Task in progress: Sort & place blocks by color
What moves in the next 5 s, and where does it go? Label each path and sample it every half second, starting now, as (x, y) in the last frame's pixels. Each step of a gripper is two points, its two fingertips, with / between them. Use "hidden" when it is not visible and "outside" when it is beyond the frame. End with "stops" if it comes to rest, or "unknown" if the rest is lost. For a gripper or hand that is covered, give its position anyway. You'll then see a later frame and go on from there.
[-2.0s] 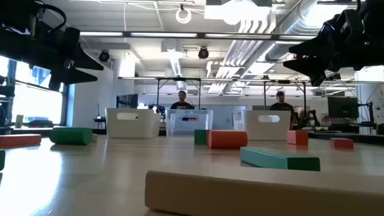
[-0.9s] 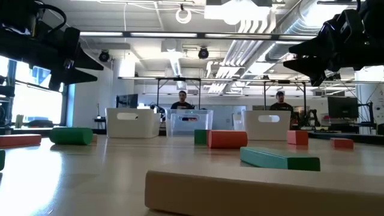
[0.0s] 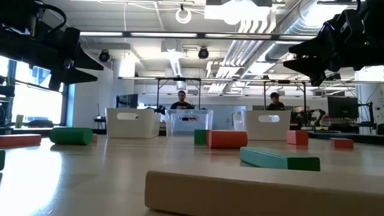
robot's left gripper: (95, 77)/(101, 68) (95, 77)/(101, 68) (95, 77)/(101, 68) (95, 77)/(101, 68) (95, 77)/(101, 68) (97, 68)/(103, 59) (97, 69)/(103, 59) (102, 48)/(104, 37) (111, 30)/(110, 22) (107, 40)/(102, 31) (99, 54)/(91, 44)

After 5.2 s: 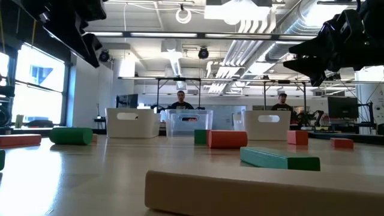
green cylinder block: (71, 136) (71, 136) (71, 136) (69, 136) (72, 134) (112, 111) (143, 88) (143, 91) (137, 108) (137, 117) hidden
robot's left gripper: (95, 66)/(86, 57) (88, 100)/(73, 97) (87, 124)/(70, 126) (85, 139)/(67, 143) (80, 141)/(72, 143) (125, 112)/(121, 113) (157, 84)/(157, 84) (141, 90)/(144, 91) (136, 114)/(139, 114) (138, 120)/(143, 120) (140, 119)/(145, 119)

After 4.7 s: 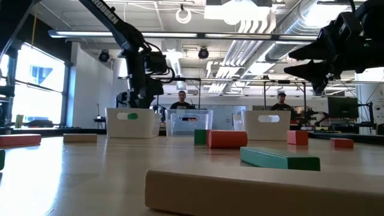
robot's left gripper: (138, 120)/(143, 120) (139, 119)/(145, 119) (145, 107)/(151, 106) (146, 86)/(151, 84) (146, 73)/(151, 68) (145, 70)/(149, 62) (126, 63)/(130, 55) (117, 56)/(122, 49) (117, 57)/(122, 50) stops
robot's right gripper: (288, 58)/(284, 71) (283, 57)/(283, 73) (284, 31)/(282, 48) (267, 20)/(267, 35) (248, 32)/(248, 46) (241, 54)/(238, 67) (237, 92)/(231, 100) (239, 125)/(231, 129) (238, 141)/(231, 142) (236, 148)/(230, 147) (232, 144)/(229, 145)

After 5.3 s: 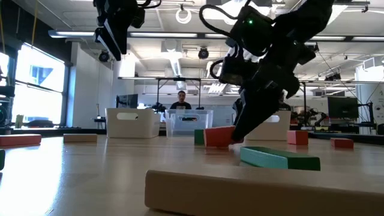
red cylinder block: (223, 136) (209, 111) (190, 82) (206, 67) (228, 81) (249, 95) hidden hidden hidden hidden hidden
flat natural wood block: (80, 138) (80, 138) (80, 138) (80, 138) (80, 138) (80, 138) (80, 138) (80, 138) (81, 138) (83, 137) (92, 130)
robot's left gripper: (117, 58)/(122, 52) (124, 57)/(129, 51) (126, 57)/(129, 51) (129, 56)/(132, 50) (127, 56)/(132, 50) (115, 71)/(121, 66) (88, 97)/(96, 96) (73, 119)/(81, 119) (70, 132)/(77, 133) (68, 141)/(73, 143) (87, 128)/(90, 128)
robot's right gripper: (235, 141)/(233, 142) (216, 112)/(216, 115) (197, 84)/(199, 87) (214, 69)/(216, 70) (252, 86)/(253, 85) (261, 98)/(265, 97) (260, 115)/(264, 115) (258, 117)/(262, 116) (257, 117)/(264, 116) (255, 117)/(264, 117) (254, 104)/(262, 106)

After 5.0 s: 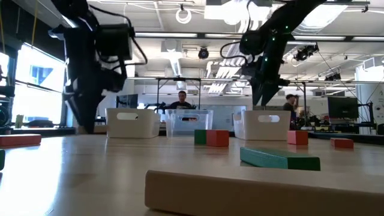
flat natural wood block: (92, 130) (127, 100) (162, 70) (182, 75) (189, 100) (188, 116) (186, 126) (184, 134) stops
robot's left gripper: (87, 128)/(90, 128) (152, 83)/(155, 80) (172, 62)/(175, 58) (179, 73)/(182, 71) (186, 104)/(190, 102) (183, 108)/(188, 107) (181, 102)/(187, 99) (171, 79)/(176, 75) (166, 67)/(169, 61) stops
robot's right gripper: (254, 104)/(262, 106) (249, 80)/(257, 85) (237, 70)/(246, 76) (237, 70)/(247, 76) (235, 66)/(245, 73) (235, 56)/(247, 66) (262, 64)/(276, 71) (291, 77)/(305, 78) (289, 84)/(302, 85) (284, 115)/(298, 117) (291, 133)/(305, 134)

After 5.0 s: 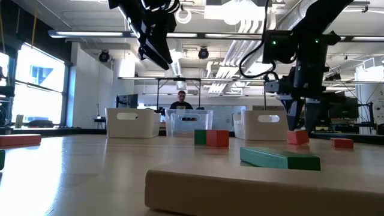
red cube block: (298, 137) (281, 123) (264, 110) hidden hidden hidden hidden hidden hidden hidden hidden
robot's left gripper: (166, 67)/(170, 61) (166, 67)/(170, 61) (157, 71)/(163, 65) (131, 76)/(136, 71) (117, 70)/(121, 63) (101, 58)/(103, 46) (76, 47)/(77, 29) (52, 26)/outside (9, 61)/outside (8, 121)/outside outside
robot's right gripper: (291, 133)/(305, 134) (296, 144)/(304, 144) (263, 118)/(269, 120) (246, 95)/(251, 97) (257, 117)/(261, 118) (254, 120)/(261, 121) (246, 101)/(253, 103) (234, 78)/(243, 81) (232, 75)/(240, 79) stops

